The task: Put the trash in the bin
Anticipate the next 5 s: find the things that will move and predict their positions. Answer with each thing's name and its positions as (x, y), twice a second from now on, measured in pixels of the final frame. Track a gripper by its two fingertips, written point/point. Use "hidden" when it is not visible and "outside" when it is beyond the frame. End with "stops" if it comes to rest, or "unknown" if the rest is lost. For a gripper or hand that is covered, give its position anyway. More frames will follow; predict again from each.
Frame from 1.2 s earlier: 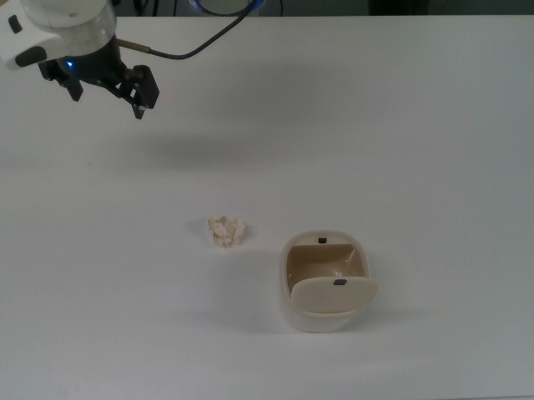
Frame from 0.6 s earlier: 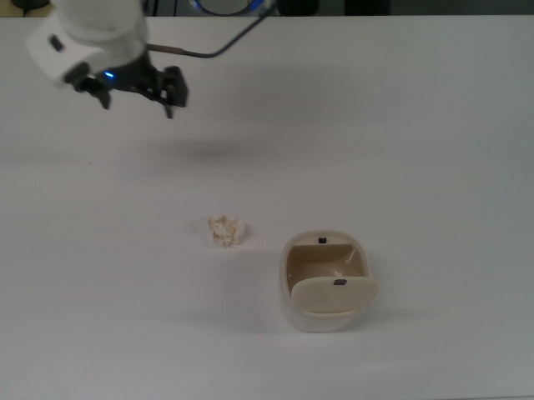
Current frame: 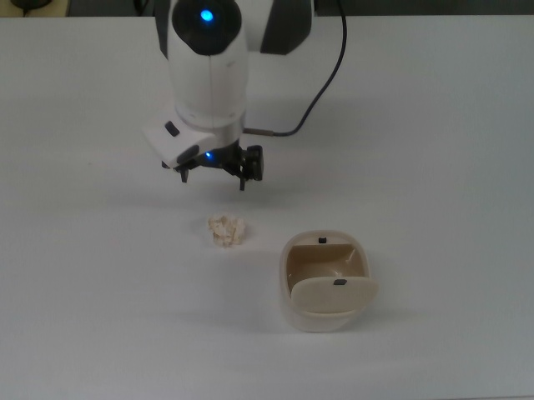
crumpled paper ball: (226, 231) (226, 231) (226, 231) (224, 230) (221, 227) (233, 218) (283, 218) (326, 236) (312, 267) hidden hidden
gripper: (189, 179)/(242, 186) (198, 209)/(247, 218) (206, 217)/(253, 226) (205, 223)/(244, 232) (214, 229)/(231, 233) (216, 213)/(232, 217) (292, 222)/(308, 226) (308, 233)/(339, 246) (296, 225)/(350, 247) (277, 213)/(331, 236) (212, 146)/(268, 158)

